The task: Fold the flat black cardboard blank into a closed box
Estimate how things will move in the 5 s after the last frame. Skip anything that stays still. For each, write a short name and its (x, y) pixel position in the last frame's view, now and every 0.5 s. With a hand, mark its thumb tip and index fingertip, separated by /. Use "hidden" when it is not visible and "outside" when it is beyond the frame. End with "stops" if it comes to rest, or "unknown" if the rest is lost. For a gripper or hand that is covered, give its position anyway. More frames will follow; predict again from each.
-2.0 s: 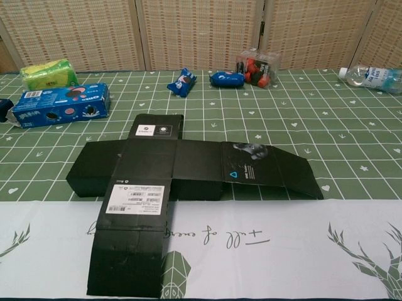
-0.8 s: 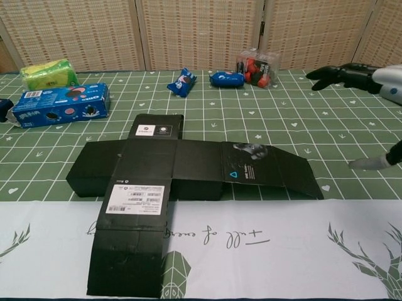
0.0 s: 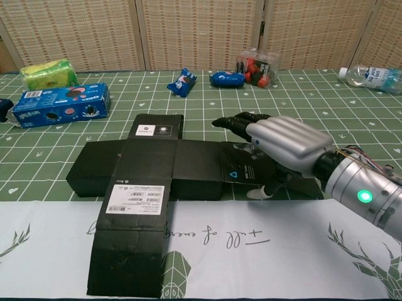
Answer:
black cardboard box blank: (168, 182) (168, 181) (154, 166) (188, 94) (239, 110) (264, 154) (204, 169) (192, 177) stops
right robot hand: (247, 194)/(212, 124) (228, 182)/(199, 124) (210, 137)/(186, 115) (217, 63)/(199, 25) (251, 94)/(231, 72) (270, 129)/(251, 113) (244, 145)/(233, 132) (233, 133)/(231, 96) (291, 108)/(283, 53) (352, 123)/(331, 54) (350, 156)/(314, 84)

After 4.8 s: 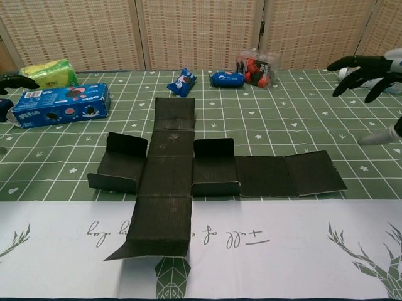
black cardboard box blank: (192, 177) (192, 177) (192, 177) (192, 177) (191, 176) (188, 174) (188, 174) (188, 174) (188, 174) (186, 174) (181, 175)
left robot hand: (6, 151)/(38, 87) (52, 149)/(93, 111) (77, 152)/(112, 122) (97, 156)/(127, 132) (98, 163)/(123, 135) (94, 161)/(122, 137) (60, 145)/(95, 110) (71, 161)/(106, 124) (79, 170)/(114, 134) (81, 170)/(117, 134) (83, 171)/(120, 133)
right robot hand: (359, 142)/(327, 68) (338, 178)/(294, 108) (337, 184)/(292, 120) (337, 191)/(290, 132) (336, 192)/(290, 136) (323, 179)/(281, 123) (340, 145)/(301, 85) (341, 154)/(303, 99) (335, 160)/(299, 108) (327, 159)/(291, 108) (322, 157)/(287, 105)

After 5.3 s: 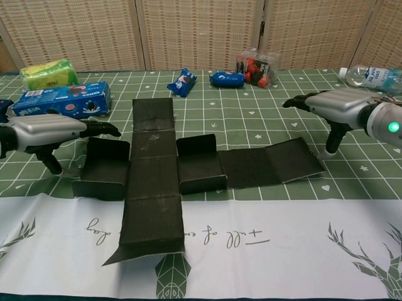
left robot hand: (84, 174)/(120, 135) (87, 175)/(132, 135) (91, 172)/(135, 130) (77, 153)/(111, 113) (61, 141)/(93, 99) (54, 141)/(87, 97) (49, 142)/(82, 97) (45, 144)/(79, 99) (43, 147)/(77, 102) stops
right robot hand: (318, 157)/(283, 105) (301, 157)/(267, 104) (295, 154)/(261, 99) (311, 138)/(278, 79) (309, 131)/(276, 67) (287, 151)/(250, 90) (266, 174)/(228, 121) (259, 180)/(223, 131) (254, 187)/(218, 140) (259, 188)/(222, 142) (258, 190)/(221, 143)

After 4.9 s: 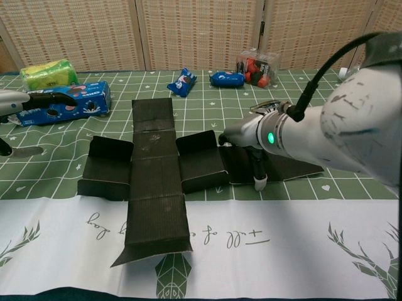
black cardboard box blank: (177, 175) (177, 175) (177, 175) (177, 171) (184, 169) (187, 168) (188, 169) (185, 169) (184, 170) (186, 172) (186, 173)
left robot hand: (43, 150)/(77, 105) (40, 151)/(73, 105) (36, 150)/(69, 103) (37, 148)/(69, 101) (50, 154)/(80, 107) (77, 177)/(113, 120) (94, 176)/(129, 116) (104, 175)/(139, 111) (117, 174)/(145, 111) (132, 179)/(150, 119) (139, 186)/(153, 127)
right robot hand: (258, 190)/(221, 144) (256, 189)/(220, 143) (256, 186)/(220, 145) (252, 178)/(217, 136) (256, 174)/(221, 129) (260, 173)/(225, 129) (259, 175)/(225, 130) (255, 171)/(217, 126) (245, 160)/(198, 120) (235, 149)/(177, 118) (226, 145)/(163, 120)

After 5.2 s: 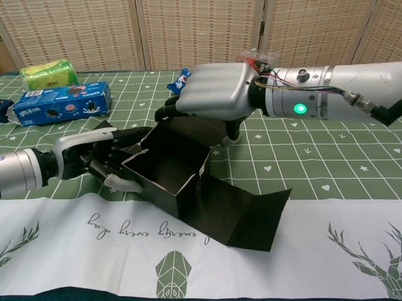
black cardboard box blank: (186, 173) (186, 172) (186, 165) (186, 163) (179, 166) (160, 151) (142, 118) (136, 92) (135, 84) (138, 92) (140, 99)
left robot hand: (141, 189)/(154, 130) (147, 187)/(154, 132) (150, 186)/(157, 136) (149, 186)/(156, 136) (143, 182)/(151, 133) (124, 160)/(132, 118) (102, 122)/(109, 88) (93, 91)/(97, 62) (93, 82)/(96, 54) (98, 97)/(103, 67) (103, 111)/(108, 79)
right robot hand: (223, 143)/(158, 120) (220, 139)/(154, 121) (207, 130)/(167, 123) (208, 131)/(166, 114) (223, 135)/(169, 86) (250, 117)/(215, 53) (279, 129)/(257, 59) (287, 164)/(270, 93) (251, 173)/(239, 107) (221, 147)/(221, 71) (211, 128)/(212, 56)

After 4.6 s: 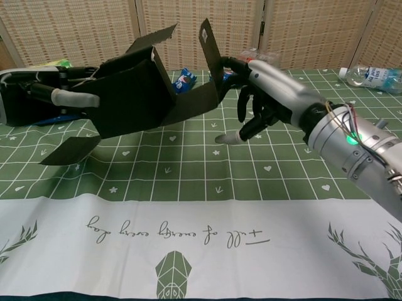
black cardboard box blank: (138, 94) (140, 100) (142, 104) (144, 108) (145, 118) (142, 130) (142, 149) (147, 163) (147, 168) stops
left robot hand: (99, 102)/(104, 70) (104, 114)/(109, 81) (109, 124)/(113, 90) (112, 125)/(117, 92) (115, 129)/(120, 95) (119, 140)/(125, 103) (122, 160)/(131, 118) (128, 182)/(137, 132) (130, 192)/(139, 138) stops
right robot hand: (216, 140)/(218, 61) (209, 125)/(211, 55) (205, 114)/(206, 50) (212, 118)/(211, 40) (212, 118)/(208, 22) (197, 123)/(184, 31) (192, 145)/(159, 70) (188, 161)/(148, 108) (185, 170)/(151, 137) (185, 176)/(158, 154) (187, 182)/(161, 164)

